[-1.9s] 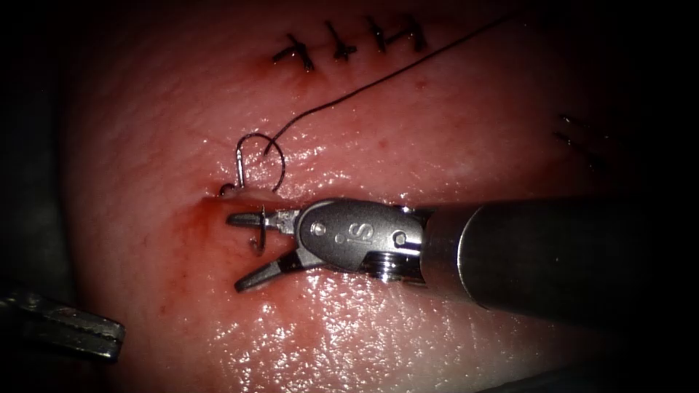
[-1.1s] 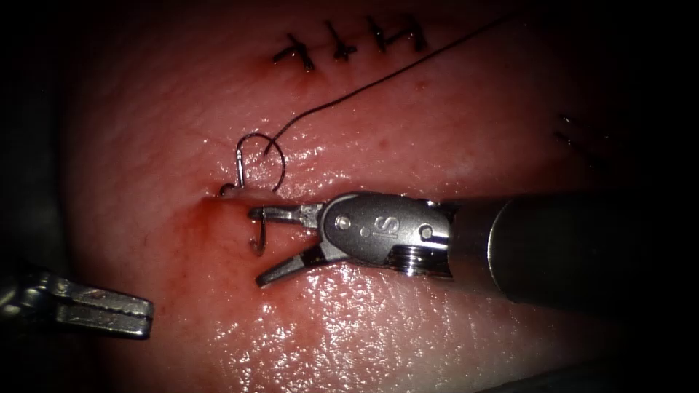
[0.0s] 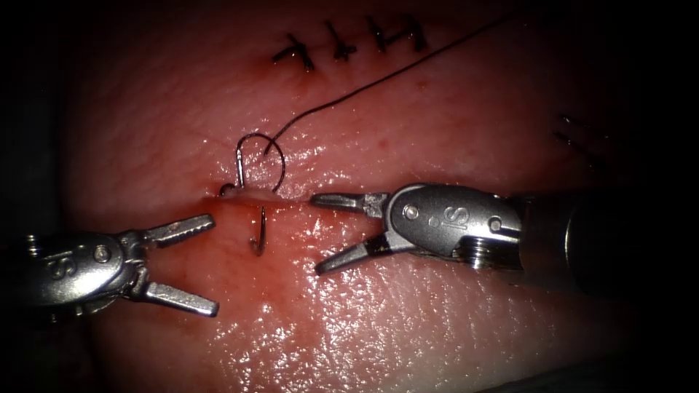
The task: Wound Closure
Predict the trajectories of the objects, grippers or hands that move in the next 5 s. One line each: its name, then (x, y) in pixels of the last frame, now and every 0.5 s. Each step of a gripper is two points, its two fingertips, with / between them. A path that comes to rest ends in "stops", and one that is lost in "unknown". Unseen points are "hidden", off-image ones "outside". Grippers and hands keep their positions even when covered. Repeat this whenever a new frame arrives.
curved suture needle: (250, 204) (250, 204) (250, 204) (252, 201) (244, 202) (230, 203) (192, 189) (144, 172) (114, 169) (44, 71) (27, 71)
black suture thread: (333, 111) (333, 111) (333, 111) (333, 116) (341, 124) (348, 128) (349, 126) (341, 122) (315, 114) (293, 103) (289, 105)
left gripper: (213, 221)/(216, 310) (247, 221)/(256, 305) (269, 209)/(281, 287) (279, 218)/(286, 254) (277, 228)/(281, 246) (266, 226)/(266, 240) (232, 200)/(228, 212) (179, 173)/(172, 195) (109, 188)/(108, 233) (32, 86)/(38, 134) (32, 98)/(44, 143)
right gripper: (311, 200)/(317, 270) (312, 202)/(318, 272) (315, 205)/(319, 274) (311, 210)/(317, 279) (308, 216)/(313, 285) (301, 227)/(307, 296) (292, 236)/(300, 305) (285, 241)/(292, 305) (281, 243)/(286, 303) (278, 242)/(283, 302) (275, 249)/(281, 310)

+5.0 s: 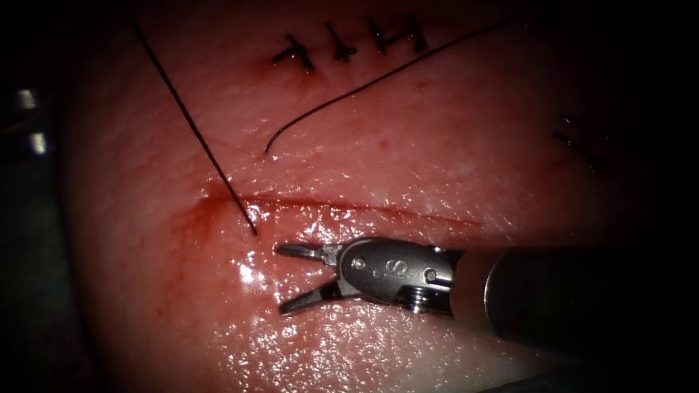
curved suture needle: (27, 71) (66, 118) (92, 163) (102, 185) (108, 190) (116, 200) (121, 217) (119, 231) (70, 205) (45, 179) (43, 175)
black suture thread: (289, 105) (286, 103) (283, 105) (282, 110) (282, 116) (278, 134) (272, 157) (264, 176) (253, 178) (254, 173) (257, 162)
left gripper: (32, 98)/(44, 143) (60, 165)/(69, 204) (85, 220)/(94, 254) (101, 244)/(110, 276) (111, 249)/(119, 281) (121, 258)/(128, 288) (127, 274)/(134, 303) (124, 293)/(132, 322) (70, 267)/(79, 296) (41, 236)/(52, 266) (40, 230)/(51, 259)
right gripper: (275, 249)/(281, 310) (275, 227)/(275, 289) (264, 210)/(261, 272) (247, 216)/(246, 265) (240, 233)/(240, 256) (232, 269)/(232, 279) (219, 315)/(219, 326) (199, 353)/(199, 364) (206, 317)/(211, 372) (237, 287)/(247, 353) (255, 255)/(265, 321)

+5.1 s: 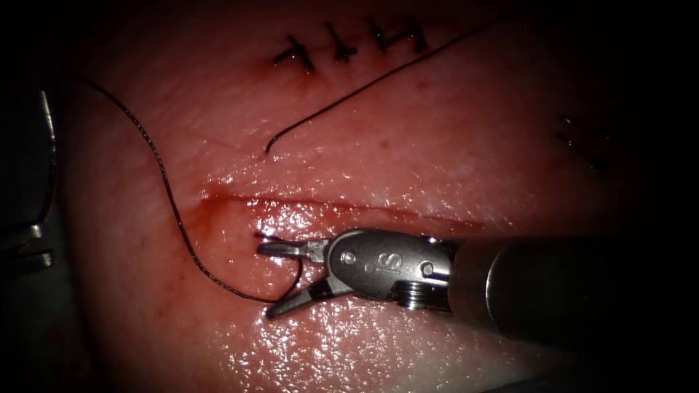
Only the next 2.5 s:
curved suture needle: (44, 175) (44, 171) hidden hidden (23, 151) (61, 155)
black suture thread: (258, 159) (254, 153) (249, 148) (249, 148) (247, 146) (247, 170)
left gripper: (40, 230)/(51, 259) (40, 227)/(51, 255) outside (1, 191)/(9, 219) (16, 201)/(27, 229) (62, 203)/(71, 233)
right gripper: (258, 249)/(268, 314) (279, 234)/(290, 302) (284, 228)/(294, 295) (247, 218)/(258, 281) (246, 242)/(246, 253) (238, 322)/(239, 333)

